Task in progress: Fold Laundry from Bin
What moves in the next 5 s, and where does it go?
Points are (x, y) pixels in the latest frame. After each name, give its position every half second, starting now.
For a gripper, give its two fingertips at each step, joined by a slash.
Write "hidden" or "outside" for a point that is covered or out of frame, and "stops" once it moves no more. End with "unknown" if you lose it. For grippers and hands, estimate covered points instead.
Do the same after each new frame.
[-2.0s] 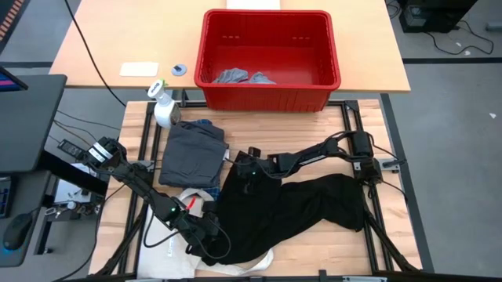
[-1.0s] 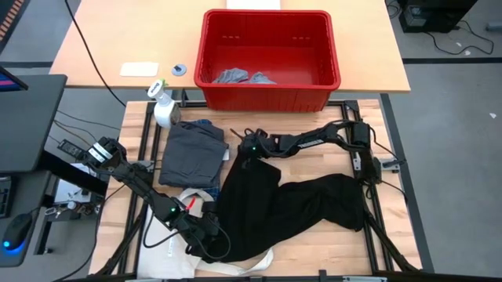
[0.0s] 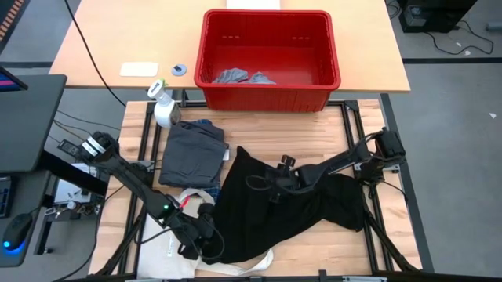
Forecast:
robot's left gripper: (218, 233)/(215, 244) (240, 196)/(240, 207) (247, 174)/(248, 183) (248, 178)/(248, 188) (242, 178)/(243, 187) (243, 177)/(243, 186) (244, 177)/(244, 186) (244, 177)/(244, 186) (244, 177)/(244, 186) (244, 177)/(244, 186) (238, 173)/(239, 182)
robot's right gripper: (269, 180)/(273, 171) (276, 181)/(279, 172) (280, 169)/(284, 160) (271, 172)/(272, 163) (276, 173)/(277, 165) (271, 175)/(272, 167) (270, 172)/(271, 164) (267, 167)/(268, 161) (269, 163)/(269, 162) (282, 160)/(282, 160) (290, 165)/(293, 157)

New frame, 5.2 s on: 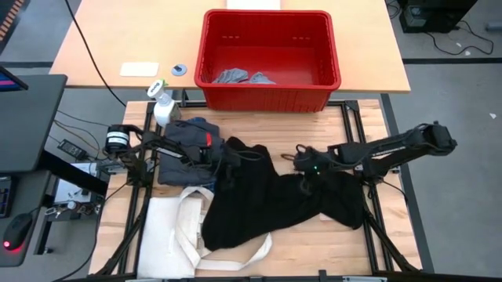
black pants: (272, 196) (270, 190) (270, 181) (270, 175) (269, 174) (270, 174) (290, 165) (295, 163) stops
robot's left gripper: (233, 165)/(235, 174) (230, 160)/(231, 169) (232, 167)/(231, 177) (235, 165)/(234, 175) (229, 174)/(227, 184) (230, 188)/(226, 197) (232, 192)/(228, 201) (244, 208)/(239, 218) (254, 234)/(250, 244) (256, 243)/(254, 252) (264, 242)/(262, 248)
robot's right gripper: (291, 179)/(293, 171) (311, 204)/(314, 197) (325, 194)/(327, 186) (320, 151)/(327, 147) (298, 175)/(303, 170) (278, 199)/(281, 193) (330, 169)/(335, 164) (292, 184)/(297, 178) (299, 195)/(305, 189) (295, 202)/(300, 195) (294, 199)/(299, 193)

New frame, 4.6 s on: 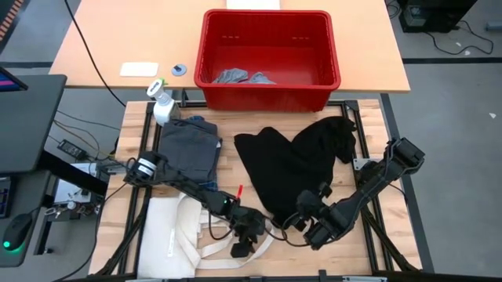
black pants: (295, 164) (295, 164) (295, 164) (295, 164) (295, 164) (295, 164) (295, 164) (294, 171) (299, 188) (306, 208) (305, 208)
robot's left gripper: (257, 242)/(255, 251) (263, 243)/(262, 247) (243, 242)/(242, 242) (180, 223)/(180, 225) (161, 219)/(162, 239) (215, 200)/(213, 221) (250, 152)/(249, 170) (243, 146)/(245, 161) (235, 198)/(228, 213) (250, 210)/(241, 229) (261, 207)/(257, 225)
robot's right gripper: (295, 201)/(300, 195) (294, 199)/(299, 193) (293, 202)/(298, 195) (290, 204)/(295, 197) (293, 208)/(297, 201) (272, 205)/(275, 197) (285, 194)/(290, 188) (285, 207)/(289, 200) (308, 239)/(310, 232) (313, 207)/(319, 201) (319, 168)/(326, 164)

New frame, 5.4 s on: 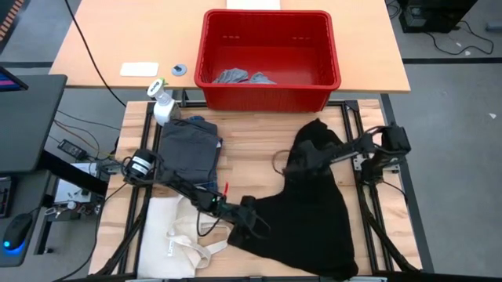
black pants: (304, 211) (289, 204) (285, 204) (285, 204) (286, 204) (290, 204) stops
robot's left gripper: (257, 220)/(252, 239) (257, 222)/(251, 241) (246, 226)/(240, 245) (250, 207)/(247, 228) (255, 150)/(258, 167) (242, 126)/(249, 139) (238, 115)/(246, 128) (250, 114)/(254, 129) (243, 132)/(244, 149) (237, 128)/(237, 145) (241, 127)/(240, 141)
robot's right gripper: (311, 152)/(318, 149) (257, 159)/(259, 153) (280, 177)/(283, 170) (286, 219)/(290, 212) (290, 225)/(294, 219) (302, 231)/(306, 224) (305, 235)/(309, 229) (307, 237)/(311, 230) (304, 232)/(308, 225) (300, 230)/(303, 223) (309, 237)/(313, 231)

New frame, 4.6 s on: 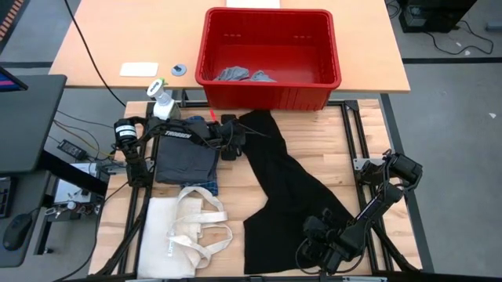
robot's left gripper: (237, 128)/(237, 144) (241, 126)/(241, 140) (231, 121)/(231, 134) (233, 125)/(233, 136) (232, 130)/(232, 131) (237, 125)/(238, 128) (230, 123)/(233, 134) (234, 132)/(234, 133) (253, 121)/(253, 121) (259, 118)/(259, 118) (263, 126)/(263, 126)
robot's right gripper: (301, 231)/(305, 224) (309, 237)/(313, 231) (304, 235)/(308, 228) (302, 233)/(305, 226) (300, 233)/(303, 225) (299, 233)/(302, 225) (296, 233)/(299, 226) (296, 233)/(299, 226) (288, 224)/(291, 216) (283, 178)/(288, 172) (281, 143)/(286, 137)

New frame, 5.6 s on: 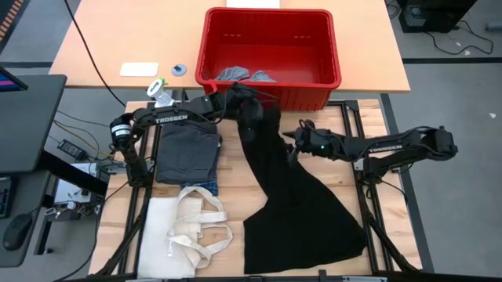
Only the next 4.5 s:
robot's left gripper: (266, 118)/(266, 119) (262, 110)/(262, 111) (274, 103)/(274, 104) (273, 99)/(274, 100) (272, 103)/(272, 104) (269, 110)/(269, 110) (262, 131)/(262, 132) (262, 136)/(262, 137) (268, 125)/(268, 125) (268, 123)/(269, 124)
robot's right gripper: (277, 142)/(281, 134) (272, 161)/(276, 154) (270, 155)/(274, 148) (262, 160)/(266, 153) (267, 157)/(272, 150) (276, 136)/(283, 129) (270, 143)/(274, 135) (269, 144)/(275, 134) (265, 136)/(274, 128) (262, 138)/(269, 130)

